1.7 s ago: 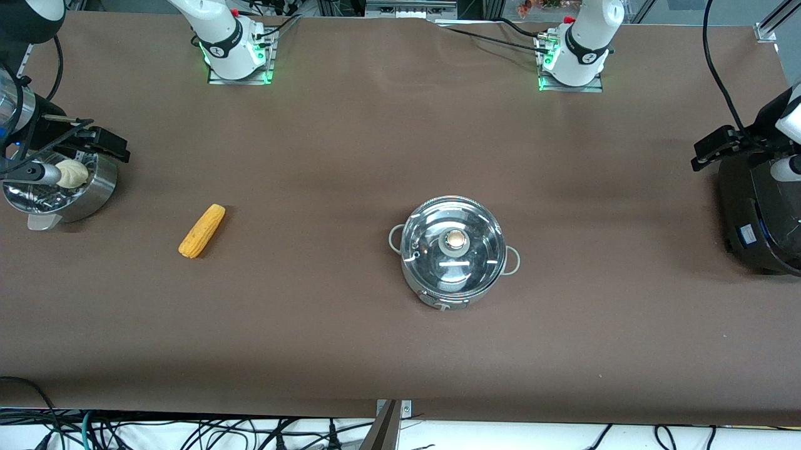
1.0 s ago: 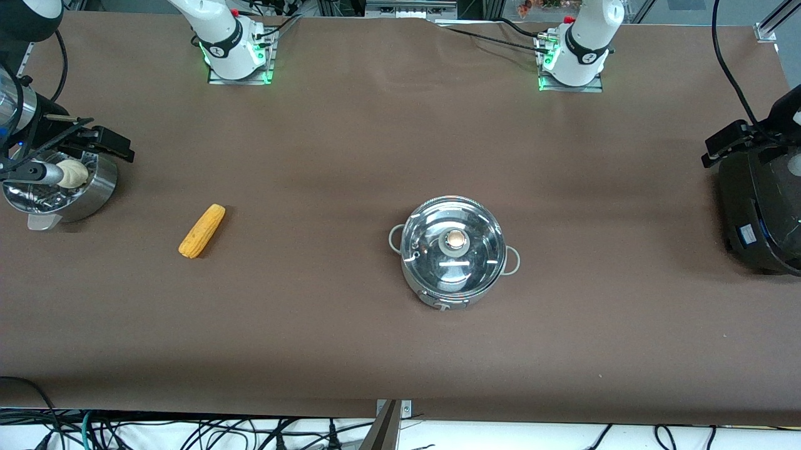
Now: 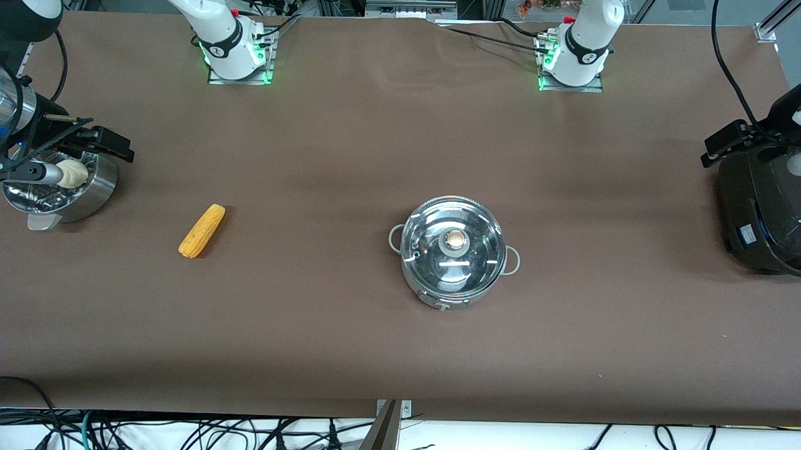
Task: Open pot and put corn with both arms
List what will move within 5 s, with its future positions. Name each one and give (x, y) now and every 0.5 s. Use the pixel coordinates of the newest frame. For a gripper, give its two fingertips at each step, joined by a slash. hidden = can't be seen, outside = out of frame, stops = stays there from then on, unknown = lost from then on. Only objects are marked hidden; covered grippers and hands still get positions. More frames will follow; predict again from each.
robot's left gripper: (705, 162)/(758, 159) (705, 162)/(758, 159) (705, 161)/(758, 159) (703, 161)/(756, 159) (698, 161)/(751, 159) (697, 161)/(750, 159) (696, 161)/(750, 159) (675, 170)/(725, 170) (658, 170)/(706, 170) (609, 165)/(653, 163) (541, 182)/(584, 174)
robot's right gripper: (82, 154)/(129, 158) (82, 154)/(129, 158) (83, 156)/(130, 160) (93, 173)/(137, 178) (106, 202)/(148, 207) (122, 222)/(161, 227) (156, 240)/(189, 247) (167, 239)/(199, 249) (176, 231)/(206, 244) (184, 228)/(212, 240) (187, 226)/(216, 239)

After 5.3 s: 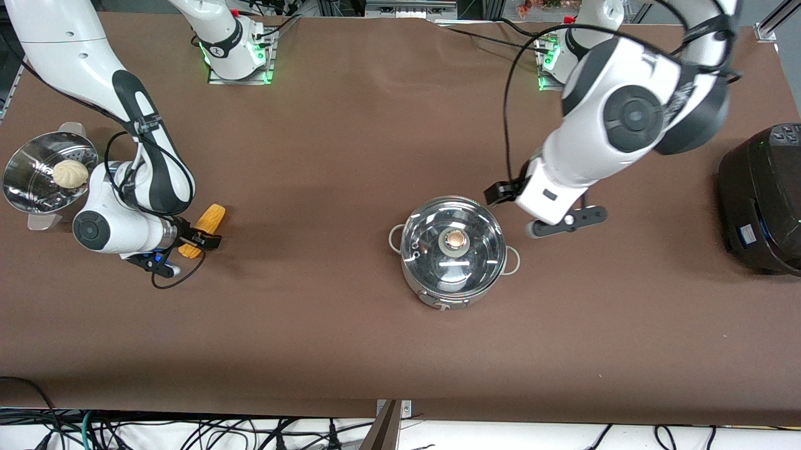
yellow corn cob: (202, 231) (202, 231) (202, 232) (203, 234) (205, 238) (208, 244) (213, 245) (221, 240) (253, 233) (324, 226) (391, 235)
glass pot lid with knob: (454, 245) (454, 245) (454, 245) (454, 245) (454, 245) (454, 245) (457, 245) (465, 243) (495, 246) (559, 256) (603, 253)
robot's left gripper: (494, 200)/(536, 191) (448, 209)/(488, 202) (438, 224)/(476, 218) (434, 234)/(471, 228) (435, 235)/(470, 230) (437, 238)/(468, 234) (443, 239)/(462, 236) (445, 239)/(465, 236) (473, 232)/(494, 228) (556, 248)/(578, 249) (598, 245)/(619, 248)
robot's right gripper: (187, 226)/(216, 238) (189, 226)/(217, 238) (198, 230)/(210, 235) (197, 233)/(206, 237) (199, 237)/(207, 240) (205, 244)/(215, 247) (195, 247)/(205, 247) (188, 243)/(199, 242) (246, 232)/(258, 231) (319, 225)/(331, 223) (386, 235)/(398, 235)

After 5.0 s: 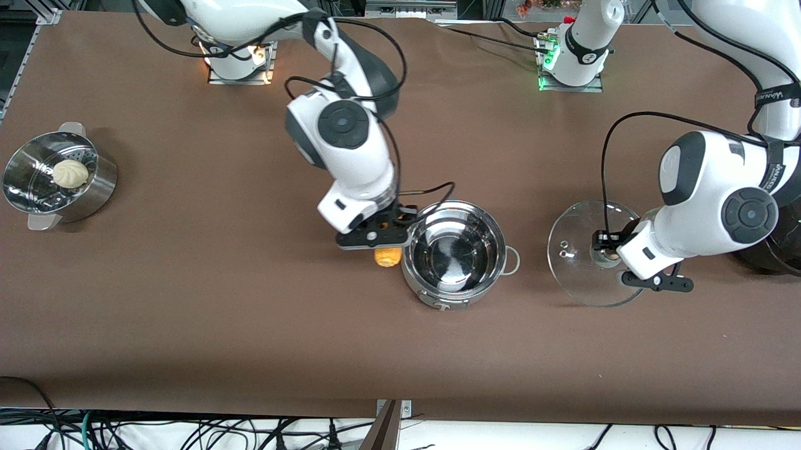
yellow corn cob: (389, 235) (423, 235) (431, 239) (439, 244) (443, 249) (444, 249) (447, 259) (447, 257) (439, 255) (432, 254) (432, 254)
glass pot lid with knob: (602, 254) (621, 246) (616, 250) (611, 253) stops
robot's left gripper: (596, 246)/(618, 248) (618, 237)/(638, 240) (614, 241)/(632, 243) (607, 247)/(624, 249) (607, 247)/(624, 250) (603, 246)/(634, 251) (618, 240)/(654, 245) (656, 198)/(698, 202) (686, 175)/(734, 176) (696, 165)/(747, 165) (694, 156)/(747, 158)
robot's right gripper: (382, 235)/(394, 235) (418, 232)/(430, 231) (438, 230)/(449, 230) (441, 238)/(452, 238) (439, 246)/(450, 246) (437, 247)/(453, 246) (430, 239)/(468, 236) (380, 248)/(422, 245) (287, 252)/(333, 253) (141, 253)/(191, 261) (71, 220)/(122, 227)

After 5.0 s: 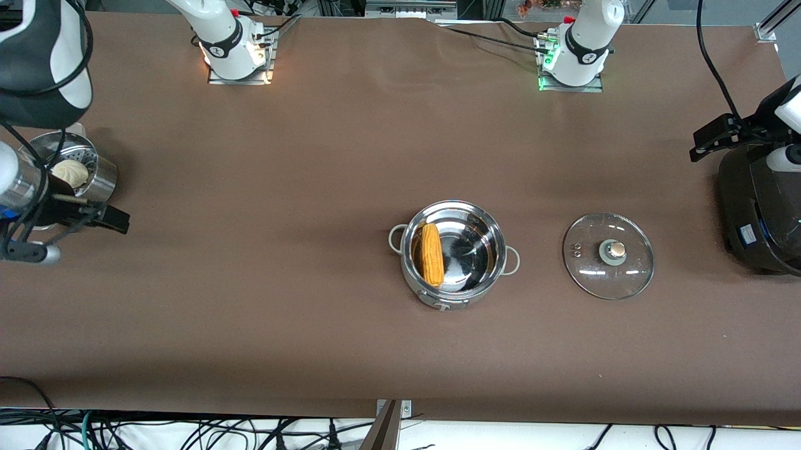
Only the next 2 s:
robot's left gripper: (693, 157)/(746, 159) (695, 155)/(747, 154) (713, 146)/(768, 144) (703, 152)/(757, 149) (703, 153)/(757, 150)
robot's right gripper: (73, 222)/(124, 229) (63, 195)/(109, 206) (76, 144)/(125, 153) (74, 145)/(123, 148) (72, 152)/(121, 155)

